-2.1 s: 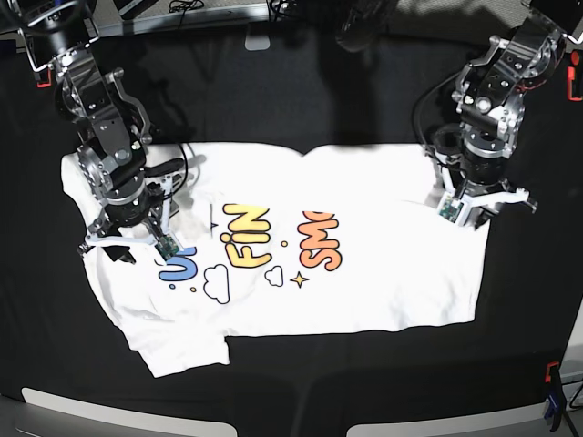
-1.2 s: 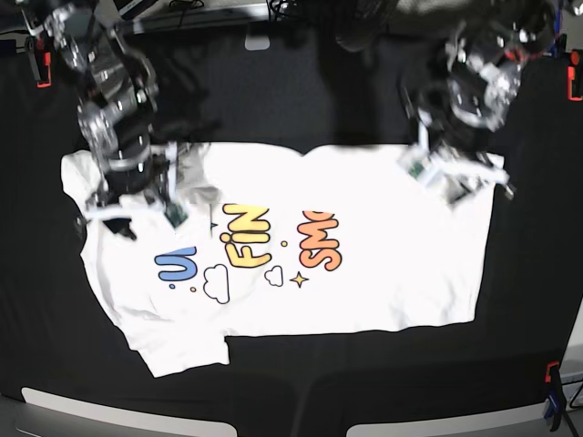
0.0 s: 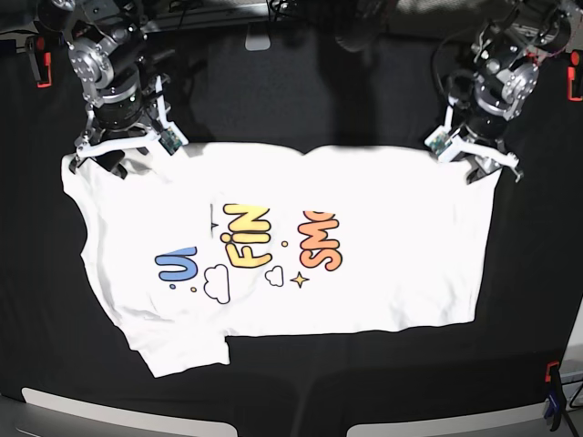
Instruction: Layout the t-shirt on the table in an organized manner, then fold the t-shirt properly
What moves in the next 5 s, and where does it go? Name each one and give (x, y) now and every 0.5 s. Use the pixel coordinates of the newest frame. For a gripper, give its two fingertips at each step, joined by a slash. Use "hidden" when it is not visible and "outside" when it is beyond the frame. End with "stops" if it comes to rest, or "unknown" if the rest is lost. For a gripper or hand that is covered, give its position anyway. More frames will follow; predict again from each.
white printed t-shirt: (275, 244) (275, 245) (275, 245) (275, 245) (275, 245) (278, 224) (290, 203) (296, 196) stops
robot's left gripper: (467, 166)/(454, 147) (465, 164)/(464, 163) (465, 165)/(464, 164) (465, 165)/(464, 164) (465, 165)/(464, 164) (482, 161)/(481, 160) (503, 114)/(502, 113) (500, 110)/(499, 109) stops
robot's right gripper: (139, 161)/(118, 183) (142, 157)/(122, 179) (126, 146)/(111, 169) (117, 169)/(104, 191) (116, 161)/(116, 161) (115, 124)/(115, 124) (89, 78)/(89, 79) (117, 79)/(105, 98) (128, 96)/(119, 117) (132, 90)/(124, 109) (133, 98)/(132, 99)

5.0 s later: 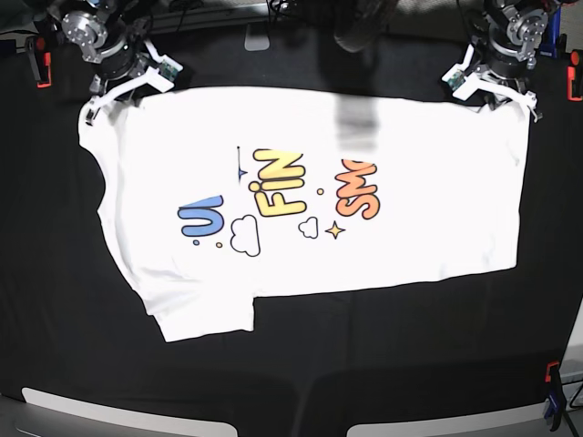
white printed t-shirt: (296, 196) (298, 180) (297, 162) (296, 145) stops
robot's left gripper: (499, 111)/(498, 110) (506, 108)/(505, 107) (511, 88)/(510, 87) (505, 72)/(504, 71) (519, 74)/(509, 61) (549, 104)/(533, 91) (511, 177)/(490, 164) (512, 188)/(490, 175) (529, 249)/(503, 243) (544, 255)/(523, 252) (511, 259)/(495, 261)
robot's right gripper: (132, 98)/(131, 100) (139, 57)/(138, 58) (121, 30)/(121, 31) (119, 32)/(119, 33) (118, 38)/(107, 54) (128, 48)/(117, 62) (126, 127)/(111, 141) outside/(169, 16) (162, 92)/(145, 104) (120, 160)/(97, 170) (142, 165)/(119, 177)

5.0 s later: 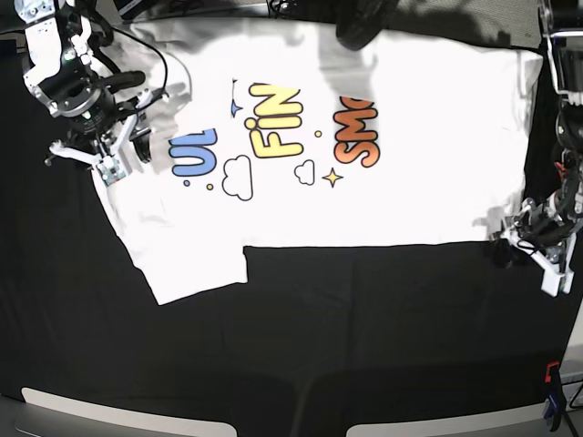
white printed t-shirt: (296, 143) (296, 143) (296, 143) (296, 143) (296, 143) (296, 143) (296, 143) (296, 143) (296, 144) (298, 151) (301, 161)
robot's left gripper: (511, 259)/(495, 261) (521, 235)/(508, 239) (525, 230)/(512, 234) (500, 226)/(489, 230) (497, 236)/(497, 236) (497, 235)/(497, 236) (497, 234)/(497, 235) (497, 234)/(497, 235) (497, 235)/(497, 235) (500, 251)/(499, 251) (508, 296)/(508, 296)
robot's right gripper: (142, 165)/(119, 177) (143, 163)/(120, 175) (141, 164)/(119, 175) (136, 165)/(114, 177) (137, 202)/(114, 212) (132, 278)/(113, 278) (134, 269)/(117, 267) (164, 261)/(153, 260) (165, 268)/(164, 268) (159, 310)/(159, 310) (137, 355)/(136, 355)

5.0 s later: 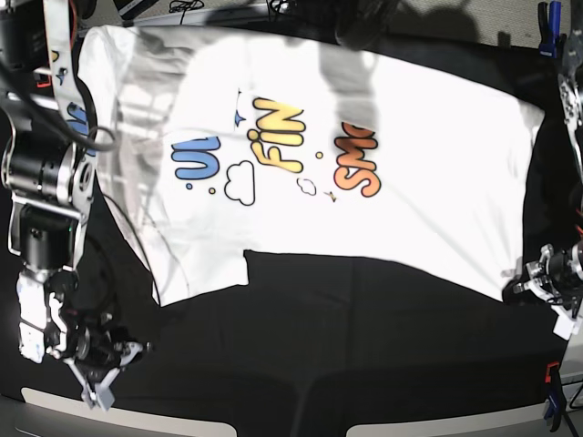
robot's left gripper: (507, 295)/(507, 295) (505, 280)/(504, 280) (492, 263)/(492, 263) (493, 265)/(493, 266) (493, 266)/(492, 266) (493, 265)/(492, 266) (494, 273)/(493, 273) stops
robot's right gripper: (138, 352)/(137, 352) (151, 333)/(130, 333) (133, 291)/(108, 289) (141, 276)/(116, 274) (172, 271)/(152, 270) (173, 277)/(172, 277) (156, 322)/(156, 322) (161, 303)/(135, 303) (181, 272)/(156, 273) (202, 273)/(192, 274) (186, 277)/(184, 277)

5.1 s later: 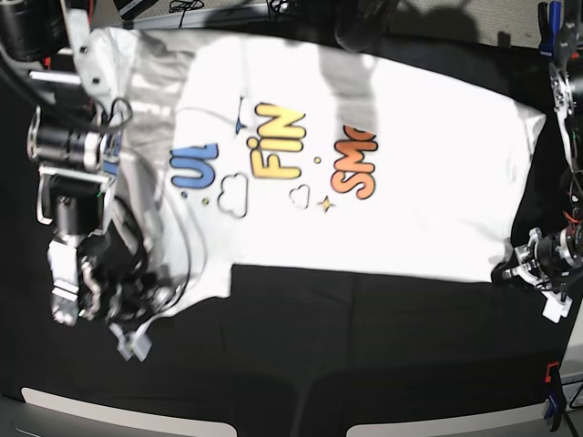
white printed t-shirt: (298, 168) (294, 194) (290, 203) (289, 181) (289, 162) stops
robot's left gripper: (494, 277)/(493, 277) (497, 302)/(497, 302) (484, 264)/(483, 264) (474, 225)/(473, 225) (472, 195)/(471, 194) (484, 182)/(483, 181) (491, 180)/(484, 175) (506, 164)/(492, 156) (527, 151)/(512, 145) (529, 167)/(514, 159) (536, 170)/(520, 162)
robot's right gripper: (170, 293)/(169, 293) (150, 351)/(149, 351) (162, 319)/(161, 319) (139, 235)/(137, 236) (118, 195)/(117, 195) (118, 195)/(117, 195) (126, 180)/(112, 184) (121, 158)/(105, 164) (121, 160)/(104, 165) (54, 173)/(36, 176) (25, 173)/(8, 174)

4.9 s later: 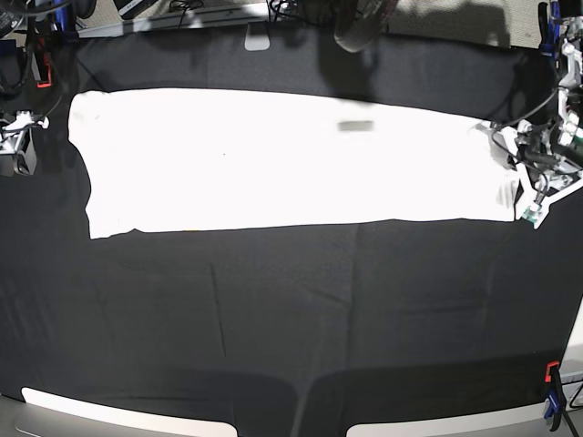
robot's left gripper: (532, 170)/(516, 162) (534, 186)/(518, 179) (545, 225)/(528, 222) (573, 235)/(538, 229) (527, 222)/(500, 221) (511, 212)/(488, 212) (546, 187)/(526, 190) (515, 164)/(500, 168) (496, 161)/(484, 166) (479, 157)/(471, 160) (485, 157)/(485, 157)
robot's right gripper: (25, 173)/(8, 174) (31, 181)/(15, 182) (44, 199)/(28, 201) (44, 199)/(28, 201) (45, 199)/(29, 201) (127, 120)/(112, 125) (181, 92)/(166, 100) stops

